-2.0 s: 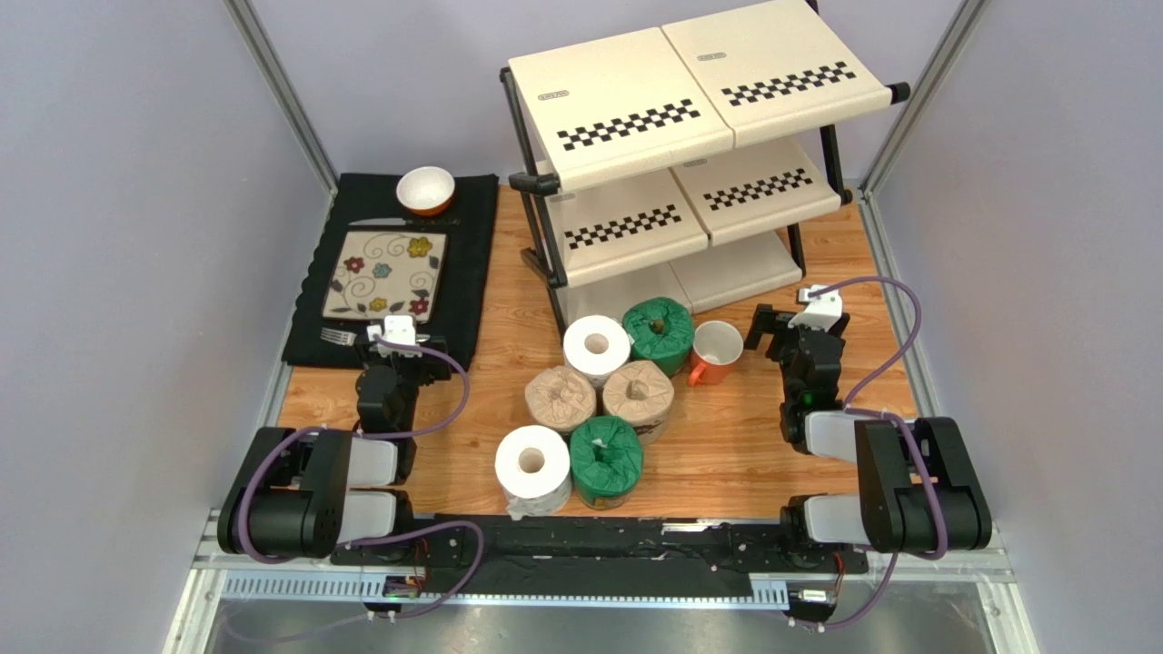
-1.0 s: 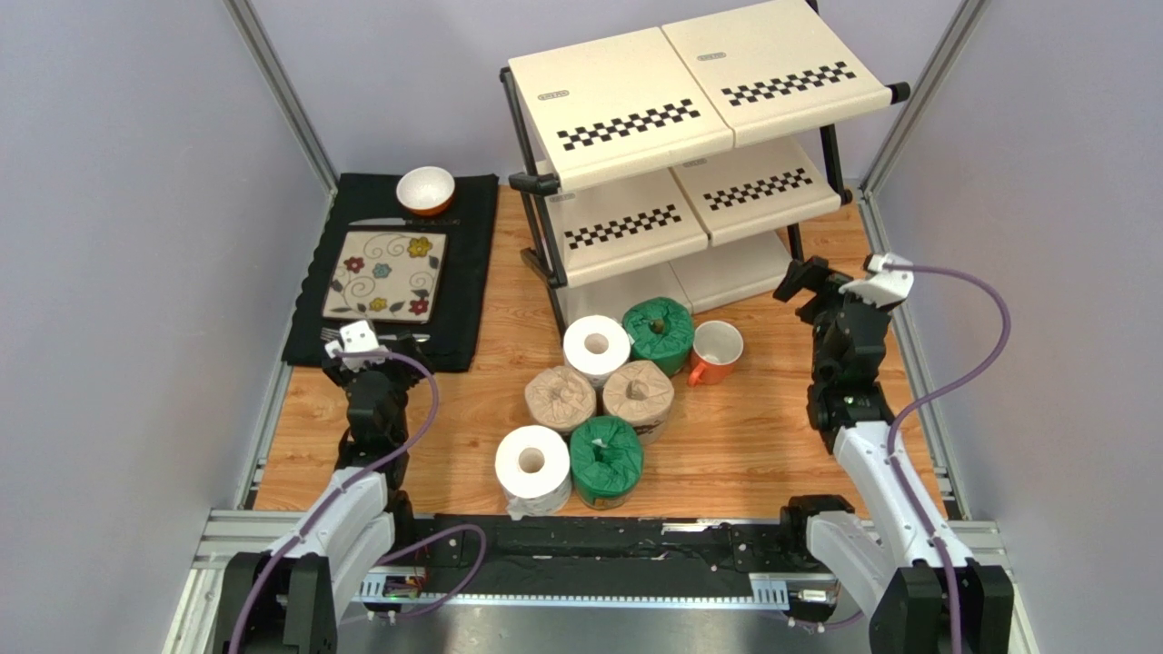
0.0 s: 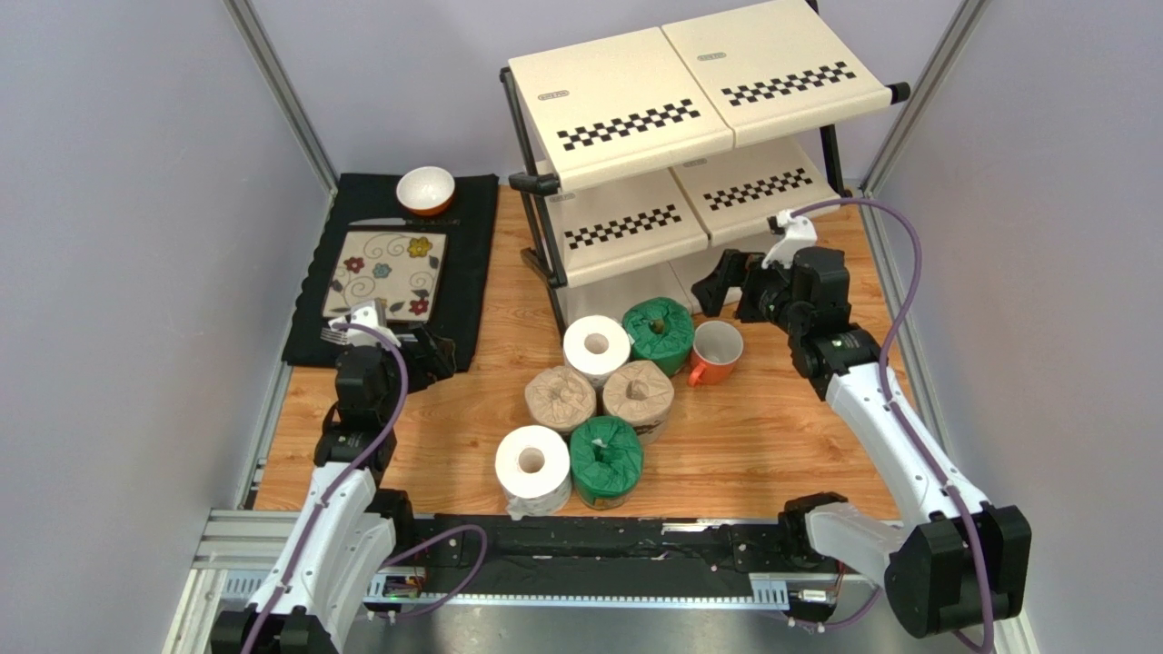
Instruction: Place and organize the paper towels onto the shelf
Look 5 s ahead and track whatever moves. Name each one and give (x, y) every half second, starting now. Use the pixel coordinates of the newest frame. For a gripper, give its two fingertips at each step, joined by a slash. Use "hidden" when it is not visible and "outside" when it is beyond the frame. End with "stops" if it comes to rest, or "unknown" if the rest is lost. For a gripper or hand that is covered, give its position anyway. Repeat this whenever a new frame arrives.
green-wrapped paper roll: (658, 336) (658, 336) (658, 336) (658, 336) (659, 336) (665, 325) (706, 271) (734, 221) (733, 193) (724, 182) (720, 178)
robot's right gripper: (694, 287)/(741, 287) (652, 316)/(695, 299) (657, 316)/(696, 302) (654, 325)/(686, 312) (663, 324)/(680, 316) (677, 310)/(694, 304) (727, 265)/(748, 262) (761, 213)/(782, 218) (761, 187)/(781, 193) (750, 173)/(769, 180) (741, 160)/(782, 175)

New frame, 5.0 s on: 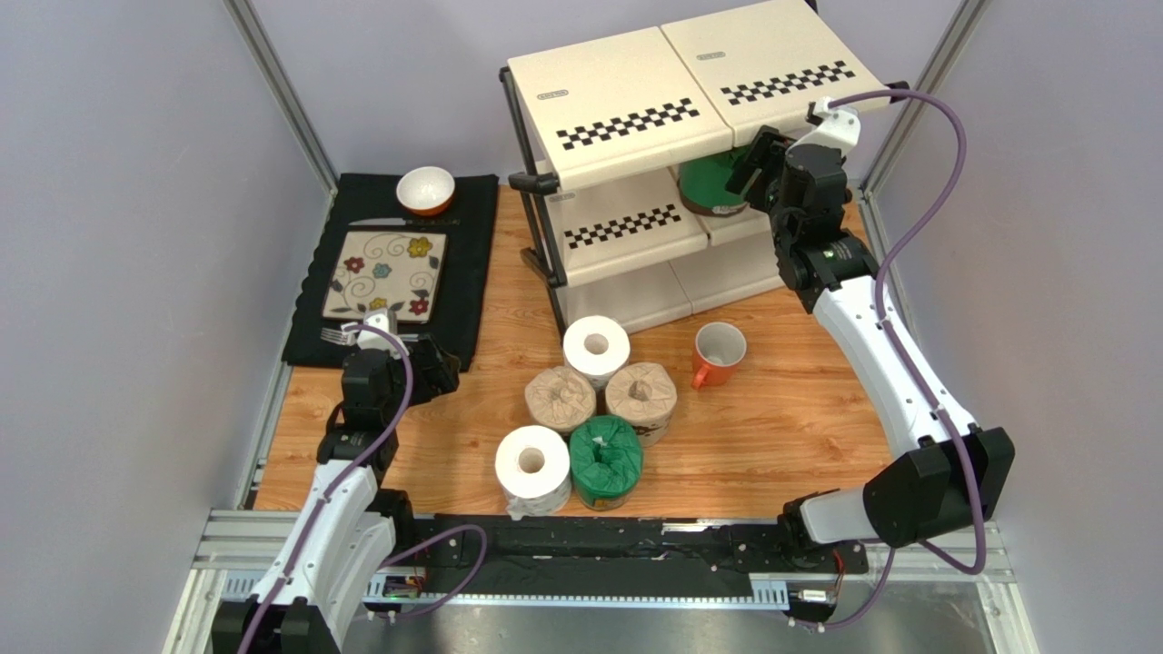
green-wrapped paper roll: (605, 461) (605, 461) (605, 461) (605, 461) (605, 461) (605, 461) (616, 441) (642, 383) (680, 283) (676, 223) (668, 205)
robot's right gripper: (741, 160)/(782, 175) (757, 202)/(801, 215) (633, 411)/(676, 403) (613, 455)/(657, 448) (613, 448)/(653, 445) (608, 458)/(645, 454) (614, 459)/(635, 456) (644, 403)/(664, 398) (718, 276)/(740, 278) (691, 221)/(712, 223) (683, 198)/(703, 201)

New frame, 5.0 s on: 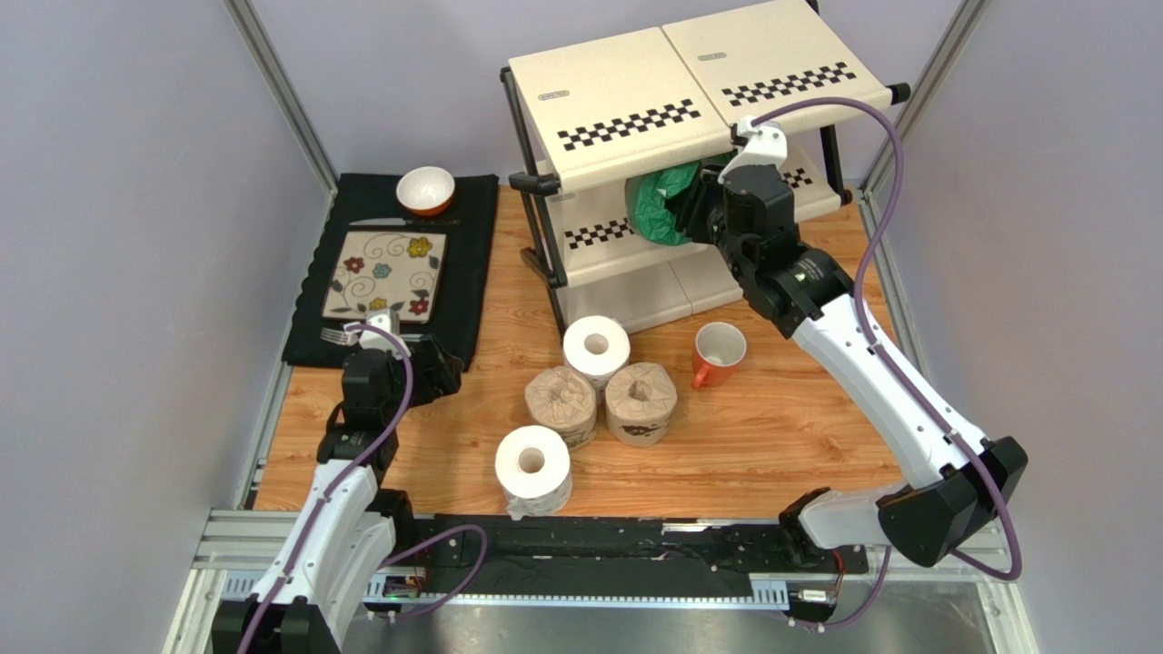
white paper roll: (596, 354) (596, 354) (596, 354) (596, 354) (596, 354) (596, 354) (596, 354) (596, 354) (601, 354) (629, 336) (655, 307)
robot's right gripper: (682, 198)/(702, 200) (685, 194)/(705, 197) (680, 192)/(710, 197) (677, 188)/(715, 194) (709, 227)/(746, 233) (633, 359)/(671, 353) (606, 350)/(645, 344) (599, 342)/(639, 337) (604, 340)/(627, 338) (644, 323)/(663, 326) (680, 297)/(697, 305)

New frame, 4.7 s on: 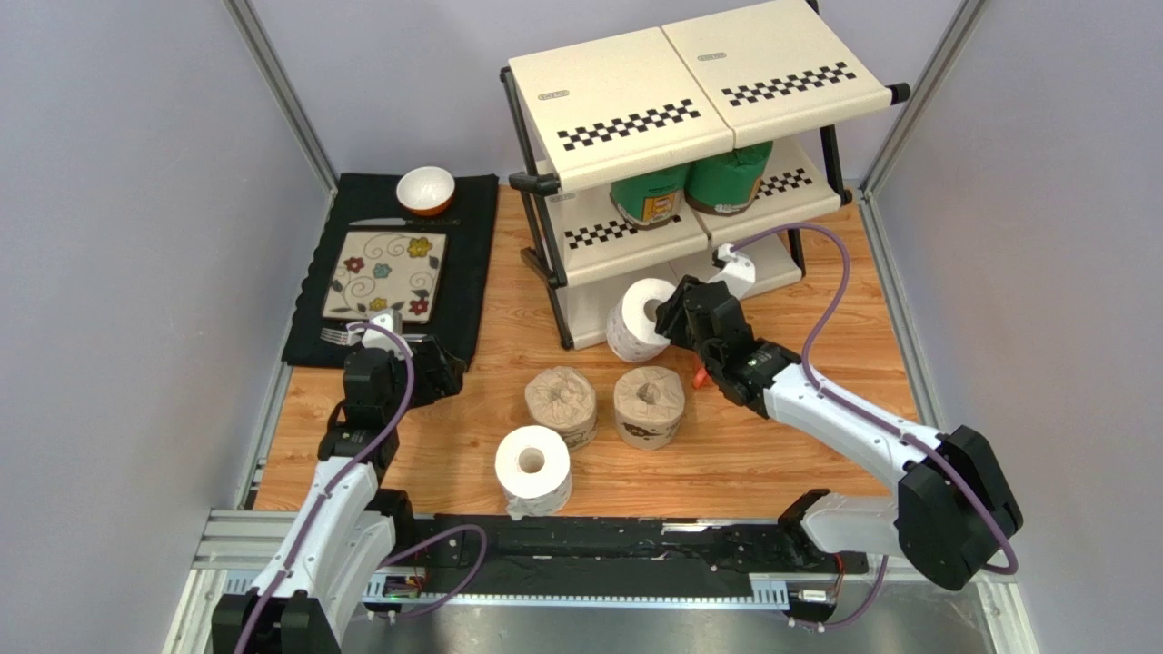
white paper roll: (643, 320) (667, 294) (667, 284) (660, 278) (653, 273) stops
robot's right gripper: (660, 310)/(678, 315) (691, 285)/(707, 295) (686, 282)/(701, 292) (681, 273)/(695, 283) (672, 263)/(696, 282) (672, 259)/(698, 278) (639, 317)/(672, 323) (561, 438)/(597, 418) (543, 458)/(582, 441) (536, 458)/(575, 444) (542, 454)/(563, 447)

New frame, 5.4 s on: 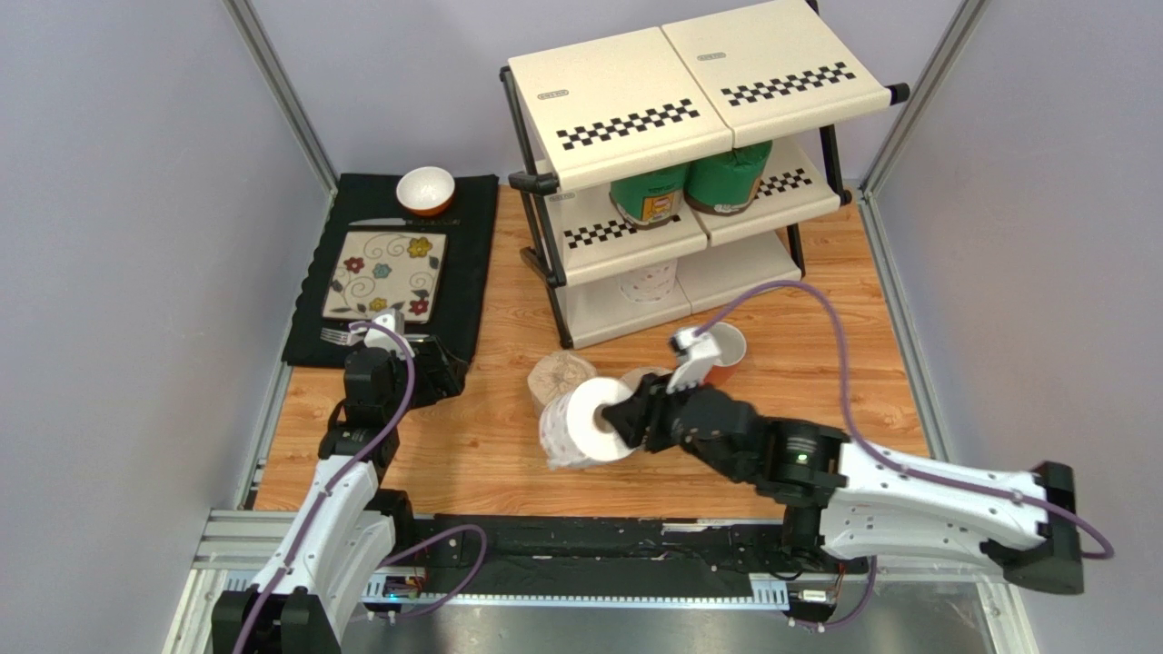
white paper roll: (591, 423) (731, 332) (824, 305) (804, 287) (774, 274) (748, 271) (732, 262) (722, 257) (717, 255) stops
robot's right gripper: (605, 412)/(624, 407) (746, 327)/(766, 335) (839, 304)/(857, 320) (820, 287)/(834, 303) (787, 267)/(800, 282) (765, 267)/(777, 280) (753, 252)/(765, 265) (743, 248)/(755, 260) (738, 247)/(750, 260) (736, 246)/(750, 262) (729, 243)/(748, 262)

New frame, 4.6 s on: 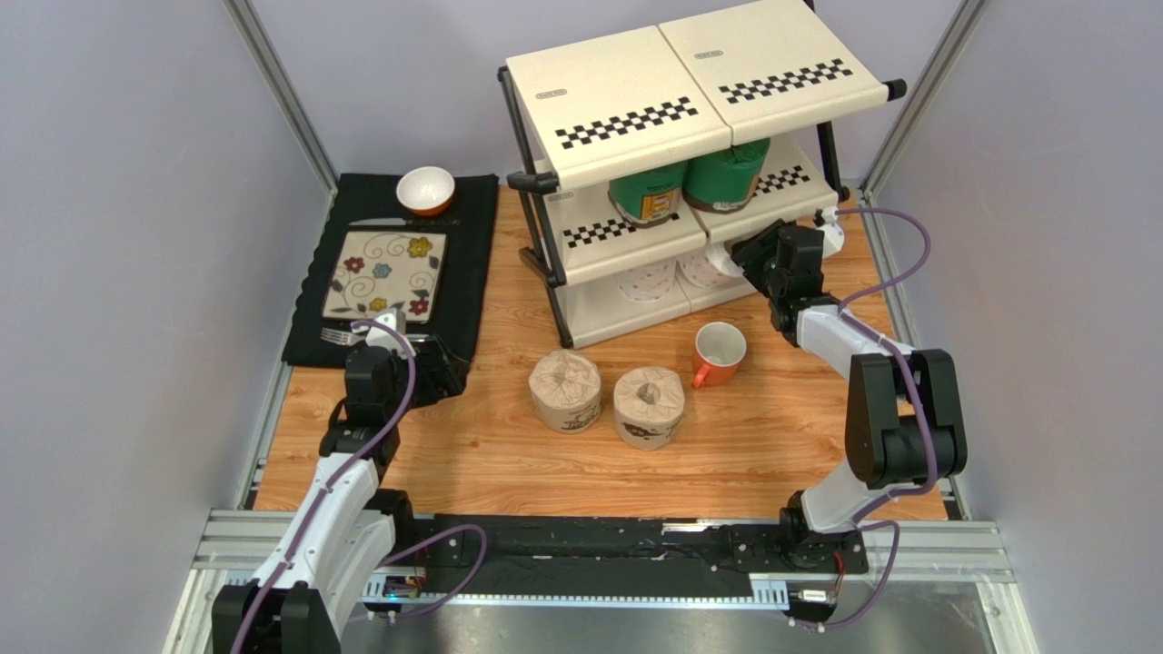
brown-wrapped paper roll: (649, 407) (649, 407) (649, 407) (649, 407) (649, 407) (649, 407) (649, 407) (649, 407) (649, 407) (653, 403) (667, 336)
robot's right gripper: (734, 245)/(751, 263) (729, 241)/(747, 261) (733, 239)/(752, 258) (743, 285)/(766, 302) (647, 399)/(683, 404) (651, 390)/(693, 399) (642, 392)/(691, 402) (645, 398)/(697, 409) (650, 399)/(690, 408) (658, 402)/(678, 406) (683, 359)/(703, 362)

